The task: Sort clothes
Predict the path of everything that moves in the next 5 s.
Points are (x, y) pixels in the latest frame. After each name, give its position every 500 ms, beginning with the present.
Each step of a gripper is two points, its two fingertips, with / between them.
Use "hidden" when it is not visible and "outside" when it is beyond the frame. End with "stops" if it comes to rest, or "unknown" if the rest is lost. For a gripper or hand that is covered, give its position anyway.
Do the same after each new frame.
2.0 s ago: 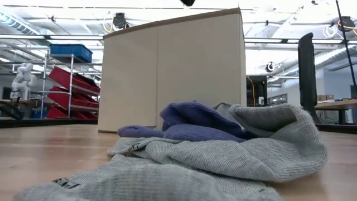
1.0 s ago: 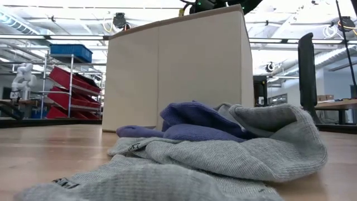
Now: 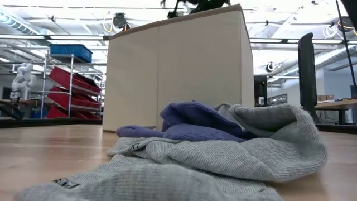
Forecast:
beige fabric bin: (178, 73) (178, 73) (178, 73) (178, 73) (178, 73) (179, 73) (179, 74) (181, 79) (183, 83) (185, 87) (185, 87)
robot's left gripper: outside outside outside outside outside outside outside outside outside (175, 10)/outside (172, 102)/(162, 97)
robot's right gripper: (177, 62)/(177, 62) (173, 100)/(173, 100) (176, 64)/(176, 64) (205, 17)/(205, 17) outside outside (228, 16)/(228, 16) (233, 44)/(233, 44) (270, 32)/(270, 32) (323, 3)/(323, 3) (315, 7)/(312, 10)

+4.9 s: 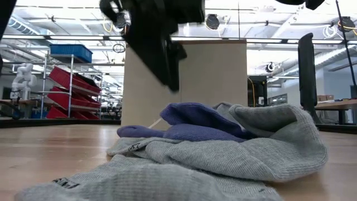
purple sock with tag: (152, 132) (152, 131) (151, 131) (151, 77) hidden hidden (146, 1) (159, 2) (165, 4) (180, 7) (188, 12)
robot's left gripper: (176, 88)/(165, 81) (168, 141)/(160, 141) (157, 138)/(156, 138) (141, 65)/(141, 65) outside outside outside outside outside outside outside
robot's right gripper: (315, 7)/(313, 9) (318, 9)/(313, 13) (318, 9)/(313, 13) (320, 13)/(315, 16) (258, 11)/(255, 12) outside outside outside outside outside (191, 1)/(191, 1)

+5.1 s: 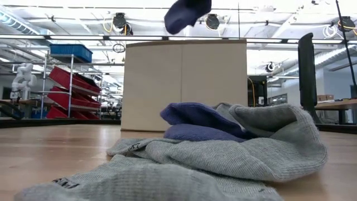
robot's left gripper: outside outside outside outside outside outside outside outside (135, 1)/outside outside (194, 48)/(180, 30)
robot's right gripper: (189, 5)/(189, 5) (183, 43)/(183, 43) (176, 75)/(176, 75) (173, 58)/(178, 60) (180, 22)/(185, 27) (177, 60)/(177, 60) (171, 93)/(171, 93) (179, 48)/(179, 48) (216, 12)/(216, 12) outside outside

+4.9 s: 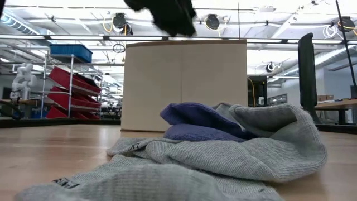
purple sock: (204, 123) (205, 124) (204, 125) (204, 123) (202, 122) (200, 121) (194, 114) (164, 28) (173, 14) (169, 16) (166, 18)
robot's left gripper: (193, 32)/(177, 15) (183, 118)/(168, 105) (186, 120)/(171, 105) (193, 117)/(178, 100) (186, 145)/(172, 131) (195, 117)/(191, 110) (164, 93)/(164, 93) outside outside outside outside
robot's right gripper: outside outside outside outside outside outside outside outside outside outside (186, 5)/(176, 15)

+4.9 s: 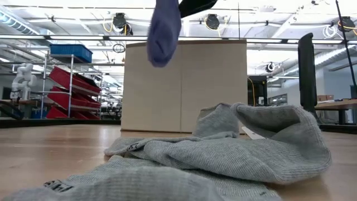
purple sock: (165, 18) (168, 19) (177, 26) (191, 37) (196, 19) (189, 49) hidden hidden hidden hidden hidden
robot's left gripper: outside outside outside (144, 3)/(139, 3) (125, 32)/(126, 38) (117, 51)/(118, 54) (131, 43)/(131, 42) (131, 43)/(131, 43) (131, 43)/(131, 43) (131, 44)/(130, 42) (133, 42)/(132, 39)
robot's right gripper: (184, 10)/(176, 17) outside (173, 3)/(173, 3) (193, 22)/(193, 22) (199, 9)/(199, 9) (193, 48)/(193, 48) (178, 88)/(178, 88) (178, 87)/(178, 87) (184, 59)/(188, 62) (199, 27)/(202, 33) (171, 42)/(175, 45)

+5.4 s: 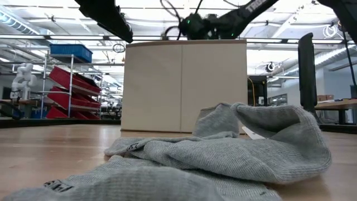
gray sock: (216, 126) (216, 126) (216, 126) (216, 126) (216, 126) (217, 127) (217, 125) (216, 115) (216, 105) (196, 81) (181, 64)
robot's left gripper: (133, 42)/(131, 40) (132, 43)/(131, 39) (132, 43)/(130, 39) (142, 30)/(138, 20) (181, 47)/(172, 43) (209, 88)/(204, 91) (206, 117)/(200, 121) (207, 115)/(205, 116) (206, 82)/(206, 82) (189, 3)/(189, 3) outside
robot's right gripper: (165, 85)/(165, 85) (163, 88)/(163, 88) (178, 42)/(178, 42) (222, 6)/(222, 6) outside outside outside outside outside outside outside

